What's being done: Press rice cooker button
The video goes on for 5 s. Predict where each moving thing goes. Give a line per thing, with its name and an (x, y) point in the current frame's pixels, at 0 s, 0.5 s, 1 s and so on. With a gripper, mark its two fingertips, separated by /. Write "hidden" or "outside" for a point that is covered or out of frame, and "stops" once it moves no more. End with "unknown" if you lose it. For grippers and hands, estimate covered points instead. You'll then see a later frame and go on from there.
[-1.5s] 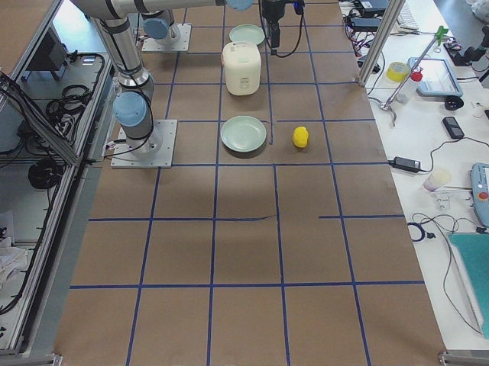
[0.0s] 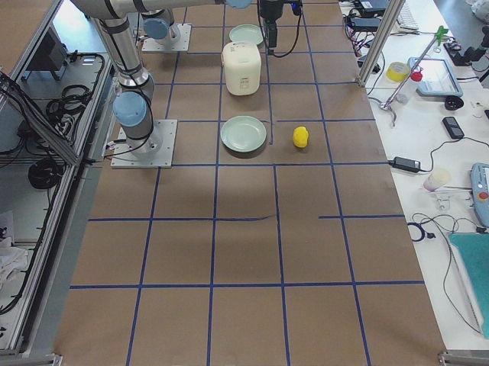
black robot gripper: (271, 54)/(271, 52) (270, 54)/(270, 53) (268, 53)/(268, 52) (261, 52)/(261, 50) (254, 50)/(254, 48) (249, 51)/(249, 50) (245, 56)/(245, 54) (242, 59)/(242, 58) stops

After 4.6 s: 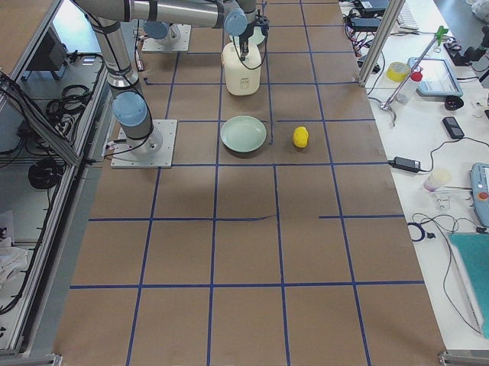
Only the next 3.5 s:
cream rice cooker lid: (241, 53) (241, 53) (241, 53) (241, 50) (241, 46) (240, 37) (239, 27) (239, 27)
black robot gripper: (243, 61)/(243, 59) (243, 61)/(243, 59) (243, 61)/(243, 59) (246, 58)/(246, 56) (251, 54)/(251, 52) (263, 54)/(263, 52) (276, 54)/(276, 53) (277, 54)/(277, 53)

